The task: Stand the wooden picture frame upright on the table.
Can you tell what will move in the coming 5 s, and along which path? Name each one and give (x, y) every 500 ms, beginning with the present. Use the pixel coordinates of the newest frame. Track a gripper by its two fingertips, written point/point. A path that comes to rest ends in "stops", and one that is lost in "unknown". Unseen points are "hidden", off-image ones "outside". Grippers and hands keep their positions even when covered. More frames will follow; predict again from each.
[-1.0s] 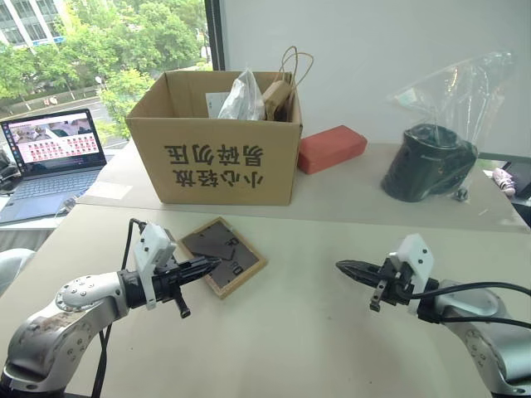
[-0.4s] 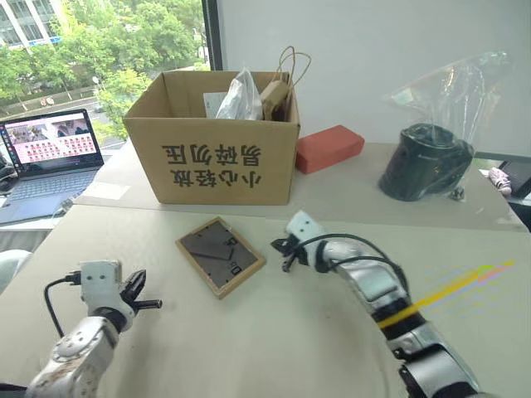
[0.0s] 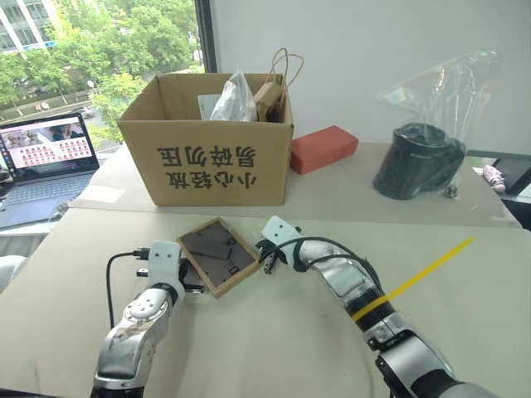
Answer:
wooden picture frame: (219, 256) (257, 260) (265, 267) (267, 269) (261, 270) (257, 269) (252, 261) stops
left gripper: (184, 259)/(187, 260) (226, 253)/(228, 255) (235, 255)/(236, 258) (236, 255)/(238, 258) (209, 274)/(211, 276) (216, 265)/(213, 294) (241, 265)/(233, 289) (243, 269)/(235, 288) (243, 271)/(235, 290) stops
right gripper: (256, 244)/(256, 246) (290, 270)/(290, 273) (296, 286)/(297, 289) (296, 290)/(297, 293) (307, 285)/(307, 288) (286, 285)/(286, 288) (273, 283)/(273, 285) (278, 263)/(277, 267) (250, 243)/(244, 252) (260, 244)/(248, 260) (311, 231)/(299, 255)

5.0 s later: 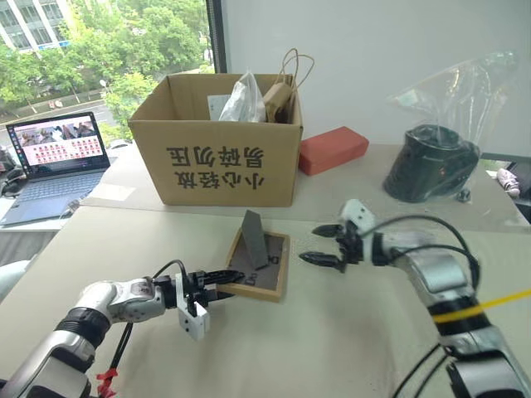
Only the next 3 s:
wooden picture frame: (255, 262) (255, 262) (254, 261) (259, 245) (287, 199) (288, 236) (292, 244)
left gripper: (245, 274)/(237, 294) (244, 273)/(237, 292) (244, 270)/(238, 291) (232, 262)/(236, 288) (198, 254)/(219, 279) (206, 257)/(228, 280) (208, 254)/(230, 277)
right gripper: (311, 231)/(299, 255) (284, 302)/(277, 269) (270, 288)/(264, 267) (276, 262)/(270, 252) (310, 192)/(300, 207) (306, 221)/(300, 229) (333, 232)/(323, 244)

